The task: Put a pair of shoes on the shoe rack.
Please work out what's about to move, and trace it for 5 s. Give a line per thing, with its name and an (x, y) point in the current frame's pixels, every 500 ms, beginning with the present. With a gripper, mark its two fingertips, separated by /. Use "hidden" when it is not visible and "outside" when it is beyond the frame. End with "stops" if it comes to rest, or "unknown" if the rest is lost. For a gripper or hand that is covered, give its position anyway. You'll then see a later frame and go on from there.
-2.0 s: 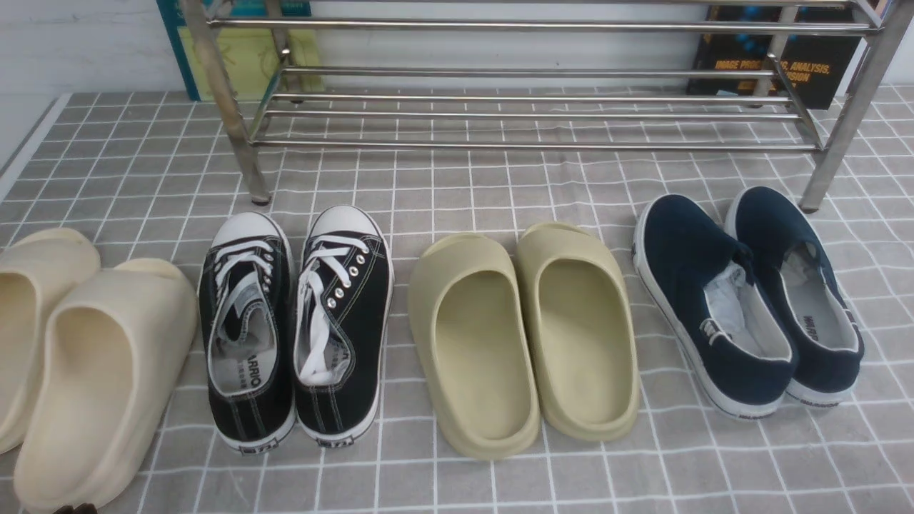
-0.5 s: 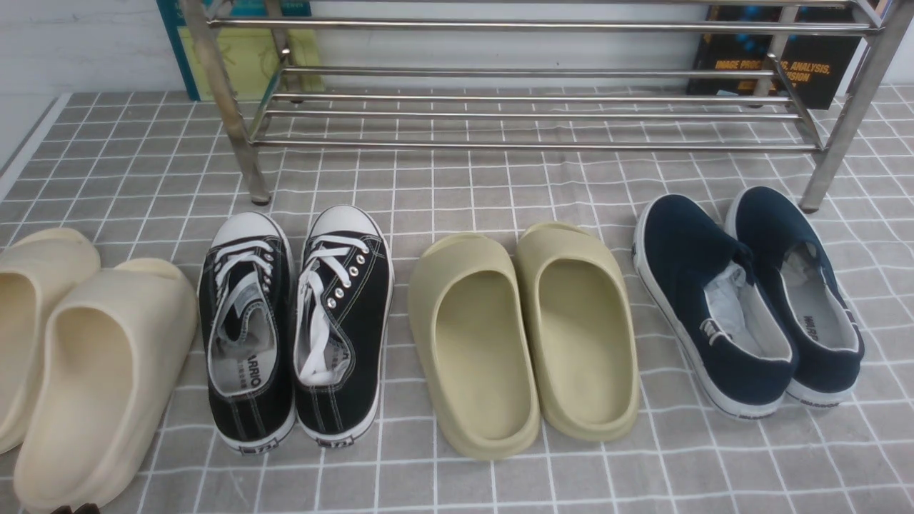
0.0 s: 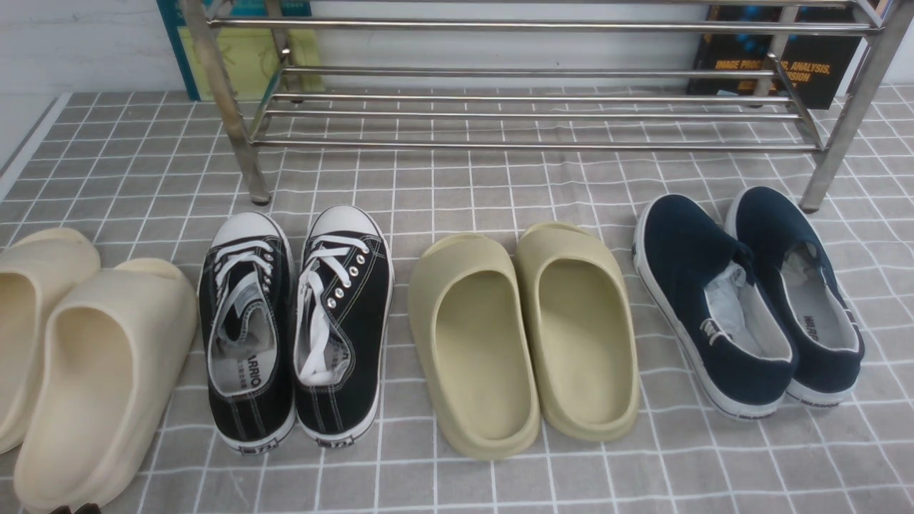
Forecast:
navy slip-on shoe: (714, 304) (714, 304) (714, 304) (714, 304) (713, 281) (710, 241) (700, 197) (657, 130) (654, 111) stops
robot's right gripper: outside outside outside (795, 233)/(795, 233) (700, 319)/(736, 310) (709, 319)/(714, 318) (682, 211)/(686, 210) (639, 135)/(643, 134) (631, 116)/(667, 106) (719, 19)/(794, 4) (754, 310)/(813, 303)

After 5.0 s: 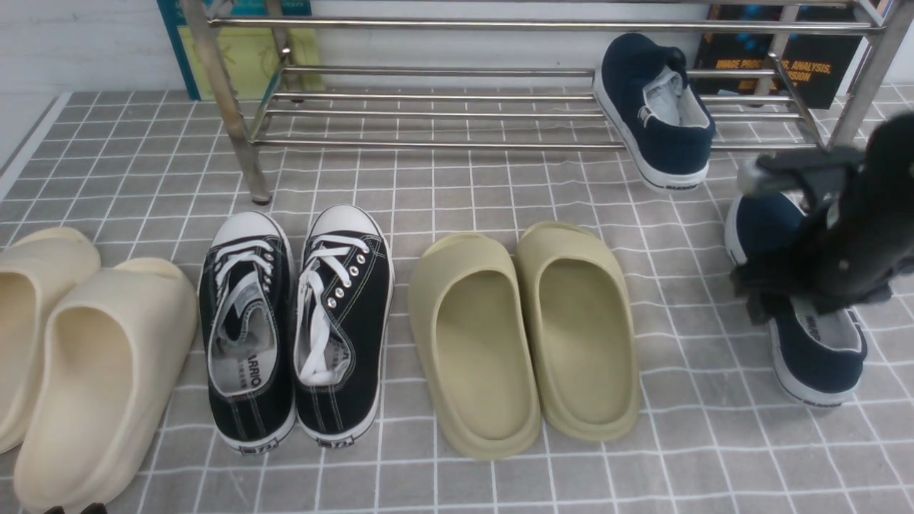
navy slip-on shoe: (797, 294) (803, 281) (806, 191) (758, 109) (743, 97) (747, 98) (747, 106) stops
robot's right gripper: (754, 310)/(813, 303) (788, 309)/(792, 309) (801, 204)/(804, 203) (728, 136)/(731, 135) (720, 121)/(728, 119) (718, 126)/(759, 119) (736, 126)/(740, 126) (715, 121)/(771, 114) (784, 80)/(814, 77) (903, 164)/(903, 164) (913, 369)/(913, 369)

